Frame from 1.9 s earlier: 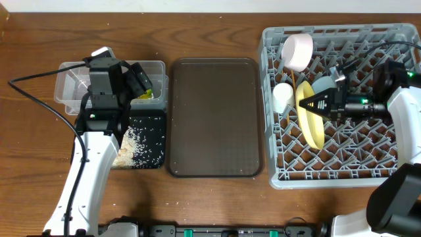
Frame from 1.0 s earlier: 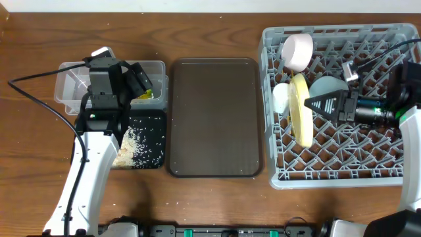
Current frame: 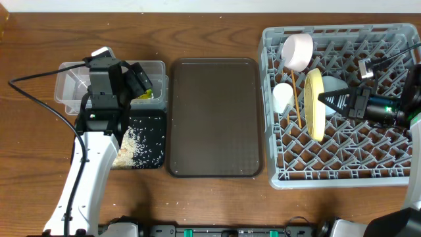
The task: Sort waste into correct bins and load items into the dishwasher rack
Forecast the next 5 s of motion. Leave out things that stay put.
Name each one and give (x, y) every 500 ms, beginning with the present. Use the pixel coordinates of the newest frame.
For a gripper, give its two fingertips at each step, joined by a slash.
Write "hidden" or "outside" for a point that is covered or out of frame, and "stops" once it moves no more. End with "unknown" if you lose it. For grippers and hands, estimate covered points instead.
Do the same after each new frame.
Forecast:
yellow plate: (314, 105) (315, 113) (312, 112) (308, 112) (305, 117) (302, 132) (300, 140) stops
robot's right gripper: (319, 97)/(319, 97) (314, 106)/(314, 106) (313, 99)/(313, 99) (313, 99)/(313, 99) (314, 103)/(314, 103) (316, 105)/(316, 106) (320, 102)/(321, 103) (320, 110)/(327, 114) (324, 94)/(355, 105) stops

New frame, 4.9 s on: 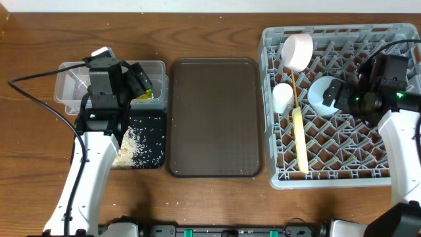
robot's left gripper: (110, 81)/(140, 68) (110, 81)/(139, 68) (110, 81)/(139, 68) (110, 81)/(140, 68) (110, 81)/(140, 68) (110, 81)/(140, 68) (110, 81)/(140, 68) (110, 81)/(140, 68) (110, 81)/(140, 68) (111, 86)/(140, 73) (113, 95)/(142, 82)
robot's right gripper: (325, 94)/(356, 106) (337, 81)/(371, 89) (329, 113)/(363, 117) (317, 127)/(349, 131) (315, 132)/(347, 136) (313, 134)/(350, 134) stops

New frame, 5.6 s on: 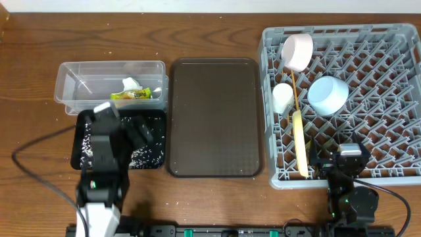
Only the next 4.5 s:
robot's left gripper: (113, 129)/(142, 116) (114, 138)/(142, 128) (114, 141)/(142, 132) (111, 138)/(141, 131) (112, 136)/(146, 133) stops

